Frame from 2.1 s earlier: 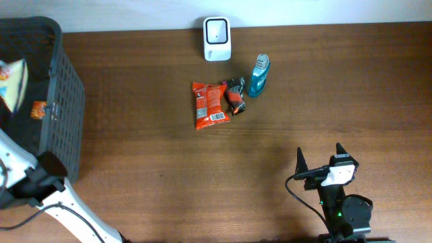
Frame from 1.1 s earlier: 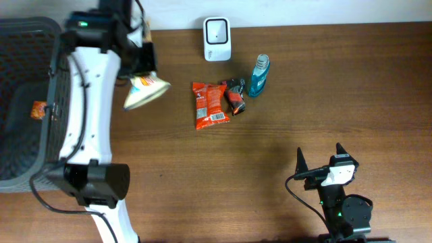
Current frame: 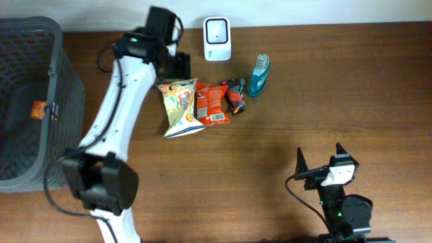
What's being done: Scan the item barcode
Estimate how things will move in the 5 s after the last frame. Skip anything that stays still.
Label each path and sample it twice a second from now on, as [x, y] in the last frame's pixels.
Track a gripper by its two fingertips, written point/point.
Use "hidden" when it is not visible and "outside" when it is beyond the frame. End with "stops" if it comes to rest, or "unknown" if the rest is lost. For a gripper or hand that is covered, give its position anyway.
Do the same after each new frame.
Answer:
small orange box: [44, 110] [44, 110] [44, 110] [44, 110] hidden hidden [45, 113] [48, 113] [53, 107] stops
robot's left gripper: [159, 70]/[185, 70] [23, 53]/[60, 28] [3, 105]/[27, 74] [28, 115]/[49, 89] [38, 120]/[52, 103] [49, 120]/[53, 115] [35, 128]/[58, 106] [25, 136]/[37, 122] [35, 129]/[48, 113] [35, 115]/[47, 99] [49, 118]/[54, 110]

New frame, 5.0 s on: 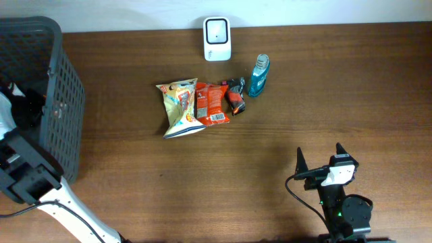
small orange box: [53, 106] [43, 112] hidden [74, 44] [169, 72] [197, 82] [202, 74] [206, 69] stops
robot's left gripper: [49, 118]/[54, 110] [42, 118]/[42, 118] outside [77, 49]/[77, 49] [178, 80]/[179, 80] [173, 94]/[202, 94] [162, 88]/[195, 89] [143, 106]/[180, 107] stops
robot's right gripper: [300, 149]/[335, 144] [300, 149]/[335, 144] [300, 149]/[335, 144] [300, 149]/[335, 144] [300, 149]/[335, 144] [300, 149]/[335, 144] [300, 149]/[335, 144] [300, 149]/[335, 144] [300, 149]/[335, 144] [297, 149]/[332, 142] [280, 174]/[311, 144]

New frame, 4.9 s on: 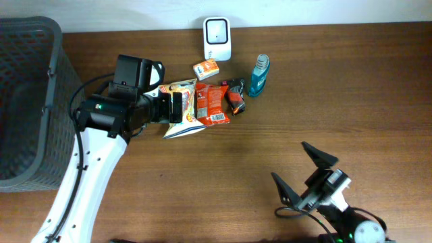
blue mouthwash bottle: [259, 76] [259, 76] [259, 76] [259, 76] [259, 76] [260, 76] [265, 77] [283, 85] [289, 103] [286, 116] [284, 119]
robot's right gripper: [274, 173]/[302, 144] [299, 136]/[341, 113] [267, 95]/[293, 80] [260, 61]/[280, 52] [248, 63]/[268, 53] [249, 68]/[264, 58] [257, 62]/[264, 58] [281, 54]/[288, 52] [292, 89]/[299, 90] [281, 85]/[294, 86] [267, 108]/[297, 112]

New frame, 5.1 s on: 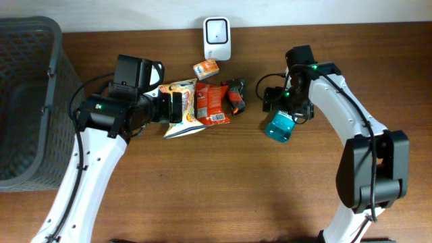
blue mouthwash bottle: [284, 119] [284, 119] [285, 120] [287, 121] [273, 99] [247, 56] [220, 14] [222, 23] [221, 28] [259, 18] [391, 63]
robot's right gripper: [265, 109]/[294, 114] [278, 112]/[300, 123] [274, 116]/[299, 128] [278, 123]/[295, 132] [270, 95]/[287, 102] [226, 47]/[244, 47] [210, 22]/[228, 22] [212, 33]/[227, 37] [210, 31]/[222, 39] [251, 8]/[265, 17] [408, 59]/[417, 75]

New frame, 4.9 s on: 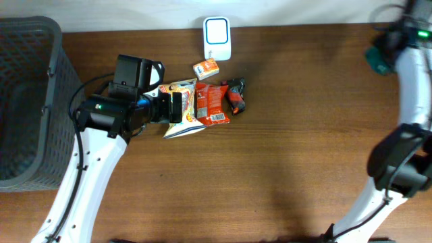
blue mouthwash bottle: [385, 54] [430, 120] [429, 122] [427, 128] [424, 133] stops
robot's right gripper: [390, 47]/[400, 62] outside outside [430, 121]/outside [428, 118]/outside [395, 40]/[413, 65] [254, 74]/[272, 76] [230, 103]/[247, 97] [233, 100]/[242, 97] [235, 100]/[238, 99] [238, 74]/[238, 74]

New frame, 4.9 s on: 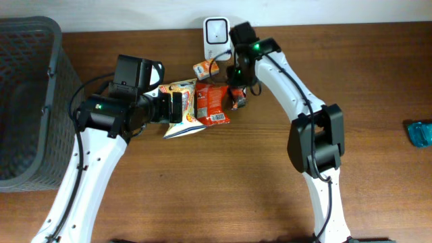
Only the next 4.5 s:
black and red packet: [237, 91] [237, 91] [238, 90] [229, 63] [220, 49] [215, 39] [313, 53] [394, 82] [414, 111] [410, 114]
robot's right gripper: [239, 81]/[239, 81] [237, 90]/[246, 89] [238, 95]/[242, 94] [232, 67]/[232, 67] [209, 31]/[209, 31] [212, 46]/[213, 46] [297, 25]/[298, 26] [407, 86]/[407, 87] [407, 104]/[420, 118] [363, 71]/[372, 91]

